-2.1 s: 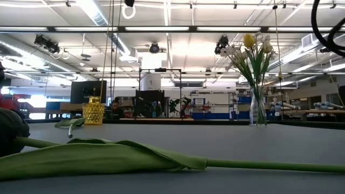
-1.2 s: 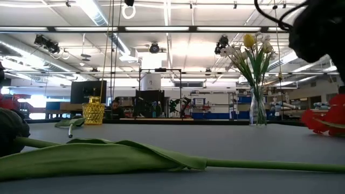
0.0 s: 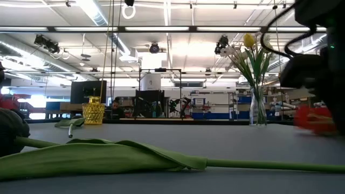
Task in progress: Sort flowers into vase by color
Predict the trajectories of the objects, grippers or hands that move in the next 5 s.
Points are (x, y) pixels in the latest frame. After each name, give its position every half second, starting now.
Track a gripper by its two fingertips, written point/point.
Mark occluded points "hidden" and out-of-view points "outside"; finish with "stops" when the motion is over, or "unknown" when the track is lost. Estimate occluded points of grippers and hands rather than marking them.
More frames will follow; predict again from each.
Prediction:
red flower bunch: (320, 119) (272, 78) (224, 36) (194, 12) (193, 12) (187, 11) (158, 13) (150, 11) (141, 13) (143, 13) (141, 21)
robot's left gripper: outside outside outside outside outside outside (163, 5)/(163, 5) (153, 9)/(153, 9) (143, 6)/(143, 6) (144, 12)/(144, 12) (142, 25)/(142, 25)
robot's right gripper: outside (252, 56)/(253, 57) (205, 14)/(205, 15) outside outside outside outside outside outside stops

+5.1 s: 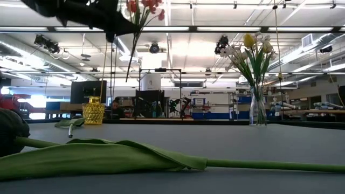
red flower bunch: (141, 23) (120, 30) (107, 40) (103, 50) (104, 58) (108, 64) (112, 71) stops
robot's left gripper: (140, 29)/(140, 29) (122, 38)/(122, 37) (105, 50)/(105, 50) (100, 64)/(100, 64) (98, 69)/(106, 64) (88, 59)/(98, 54) (87, 56)/(96, 49) (77, 49)/(86, 41) (59, 42)/(71, 34) (56, 53)/(71, 48) (75, 83)/(91, 81)

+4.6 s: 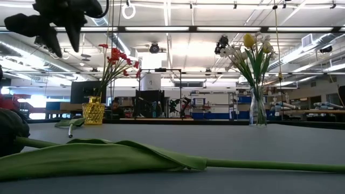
black tulip: (71, 124) (71, 124) (71, 124) (75, 124) (94, 107) (117, 58) (110, 35) (95, 34) (97, 44) (98, 58) (98, 72)
robot's left gripper: (61, 57)/(76, 52) (76, 94)/(92, 92) (64, 119)/(82, 118) (78, 132)/(88, 132) (95, 110)/(96, 110) (112, 69)/(113, 68) (109, 33)/(109, 33) (97, 32)/(97, 32) (98, 45)/(98, 45) (99, 56)/(100, 56) (88, 61)/(98, 61)

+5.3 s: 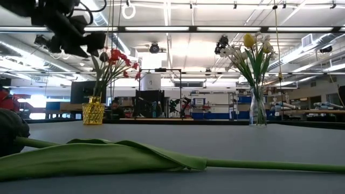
black tulip: (113, 154) (113, 154) (113, 154) (113, 154) (113, 154) (113, 154) (113, 154) (113, 154) (113, 154) (113, 154) (122, 149)
robot's left gripper: (88, 56)/(99, 56) (73, 53)/(84, 48) (75, 65)/(86, 60) (83, 53)/(96, 40) outside/(19, 29) (129, 39)/(140, 21) outside outside (70, 19)/outside (60, 27)/(57, 7) (59, 30)/(55, 10)
robot's right gripper: outside outside outside outside outside outside outside (236, 10)/(236, 13) (229, 43)/(229, 47) (225, 121)/(217, 124) (238, 170)/(236, 169)

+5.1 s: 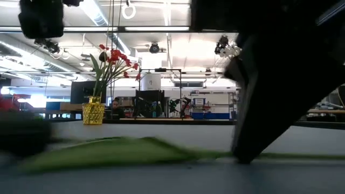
black tulip: (124, 148) hidden hidden hidden hidden (127, 24) (109, 37) (104, 51) (102, 64) (104, 67) (106, 68)
robot's left gripper: (63, 26)/(61, 6) outside outside outside outside (125, 39)/(126, 39) (109, 39)/(110, 39) (103, 51)/(104, 51) (98, 64)/(102, 63) (84, 63)/(96, 59) (87, 39)/(96, 30)
robot's right gripper: (234, 156)/(233, 156) outside outside outside outside (186, 14)/(194, 22) (195, 20)/(202, 27) (195, 22)/(202, 28) (201, 26)/(207, 33) (224, 35)/(229, 47) (204, 24)/(210, 39)

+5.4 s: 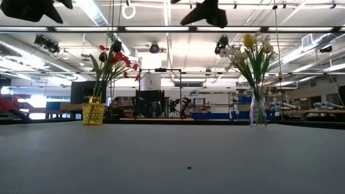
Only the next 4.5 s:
red flower bunch: (4, 103) (4, 103) (4, 103) (4, 109) (48, 109) (84, 27) (110, 24) (129, 15) (147, 14) (162, 14)
robot's left gripper: (62, 23)/(71, 10) outside outside outside (35, 55)/(33, 56) outside outside outside outside outside
robot's right gripper: (174, 4)/(183, 24) outside/(166, 23) outside/(175, 5) outside outside outside outside (140, 13)/(141, 15) outside outside

